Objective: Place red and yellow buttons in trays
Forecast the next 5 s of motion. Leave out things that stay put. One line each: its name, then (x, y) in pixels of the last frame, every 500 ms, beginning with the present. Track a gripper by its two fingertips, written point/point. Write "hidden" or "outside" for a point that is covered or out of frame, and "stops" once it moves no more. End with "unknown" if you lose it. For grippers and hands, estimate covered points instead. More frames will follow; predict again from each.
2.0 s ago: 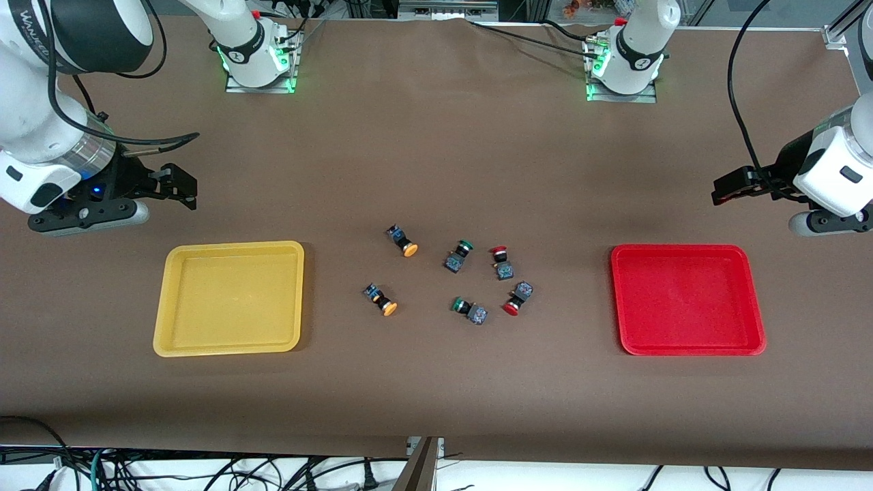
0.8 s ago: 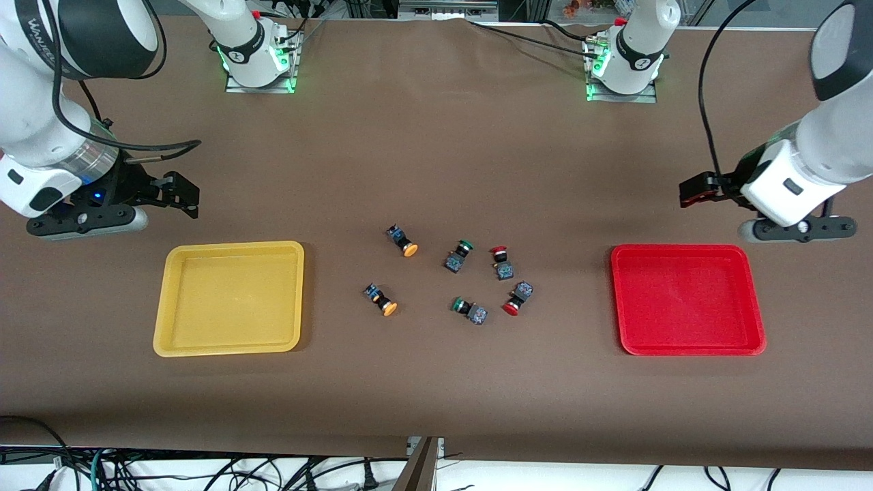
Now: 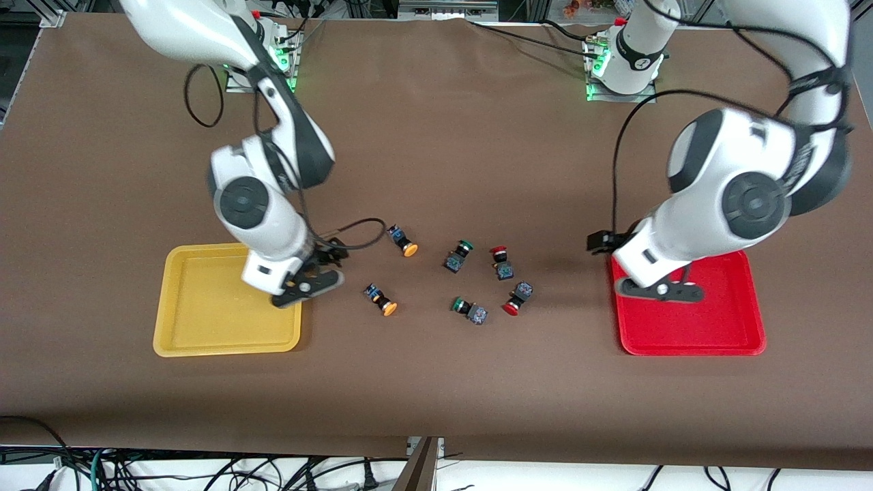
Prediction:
yellow push button: (381, 300) (381, 300) (381, 300) (376, 305) (309, 299) (232, 292) (243, 295) stops
yellow push button: (402, 241) (402, 241) (402, 241) (402, 241) (402, 241) (402, 241) (402, 241) (402, 241) (402, 241) (404, 240) (385, 243)
red push button: (517, 299) (517, 299) (517, 299) hidden hidden hidden hidden hidden hidden hidden (720, 292)
robot's left gripper: (595, 249)/(641, 254) (542, 273)/(582, 284) (528, 285)/(562, 308) (519, 291)/(549, 314) (516, 290)/(546, 313) (511, 286)/(540, 309) (511, 285)/(539, 308) (515, 291)/(532, 304) (527, 301)/(540, 310) (600, 297)/(616, 306) (703, 290)/(718, 300)
robot's right gripper: (297, 279)/(336, 264) (343, 304)/(377, 287) (353, 305)/(386, 290) (366, 305)/(381, 298) (298, 302)/(311, 296) (232, 299)/(244, 292) (232, 305)/(257, 291) (305, 281)/(338, 266) (373, 252)/(407, 242) (384, 242)/(417, 235) (386, 245)/(400, 242)

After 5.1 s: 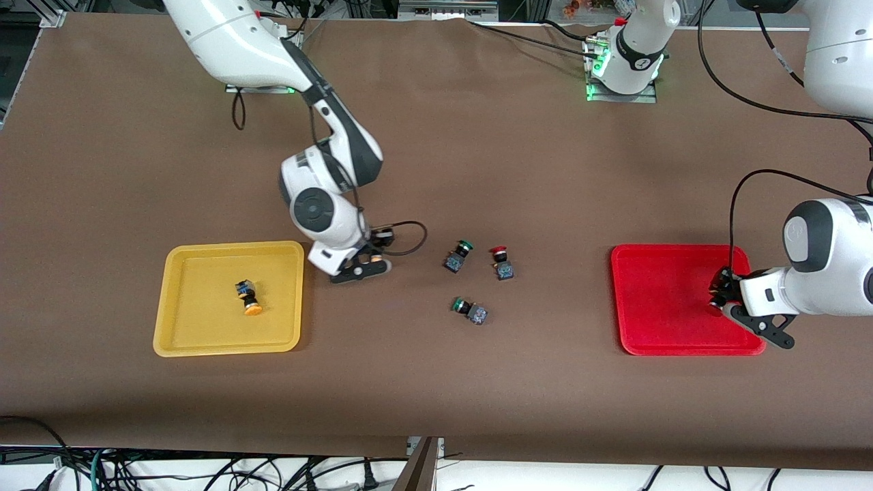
yellow push button: (377, 244) (298, 267) (278, 279) stops
robot's left gripper: (712, 287)/(727, 297) (709, 281)/(723, 290) (712, 278)/(726, 285) (706, 279)/(723, 287) (667, 287)/(696, 298) (569, 276)/(602, 280) (497, 262)/(533, 262) (485, 263)/(519, 262) (492, 267)/(515, 266) (495, 269)/(512, 267) (544, 295)/(563, 296)
robot's right gripper: (368, 249)/(380, 247) (253, 282)/(265, 278) (272, 279)/(284, 276) (229, 289)/(265, 282) (184, 255)/(226, 248) (128, 205)/(178, 196) (116, 197)/(168, 188) (103, 200)/(158, 191) (108, 205)/(162, 196) stops

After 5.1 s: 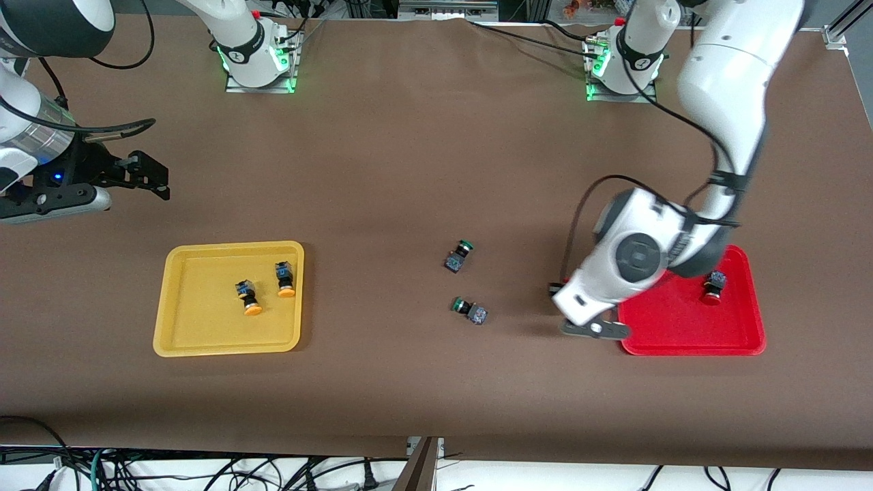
robot's left gripper: (560, 300)/(579, 302) (655, 308)/(673, 314) (649, 297)/(666, 303) (647, 296)/(668, 303) (646, 301)/(685, 316) (645, 297)/(686, 312) (672, 276)/(722, 289) (725, 220)/(783, 227) (712, 174)/(766, 174) (712, 179)/(764, 178) (714, 187)/(766, 186)

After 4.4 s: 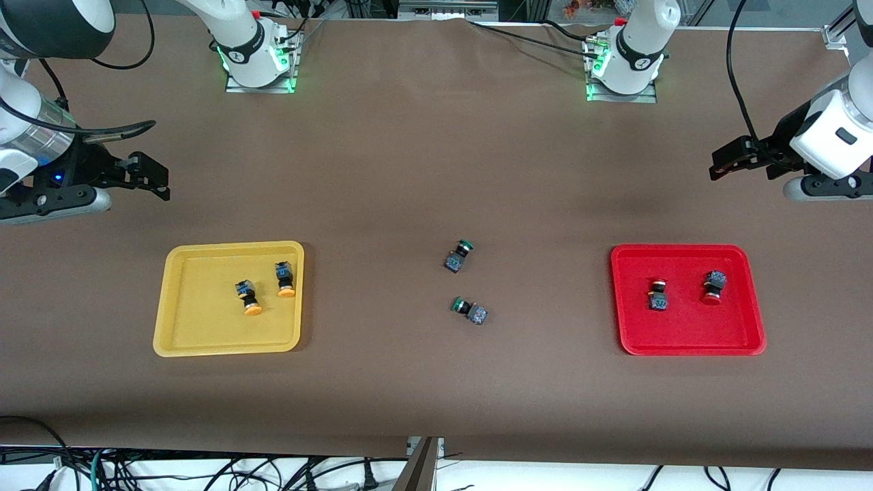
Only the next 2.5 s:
robot's left gripper: (712, 175)/(765, 174) (713, 186)/(766, 185) (713, 190)/(766, 188) stops

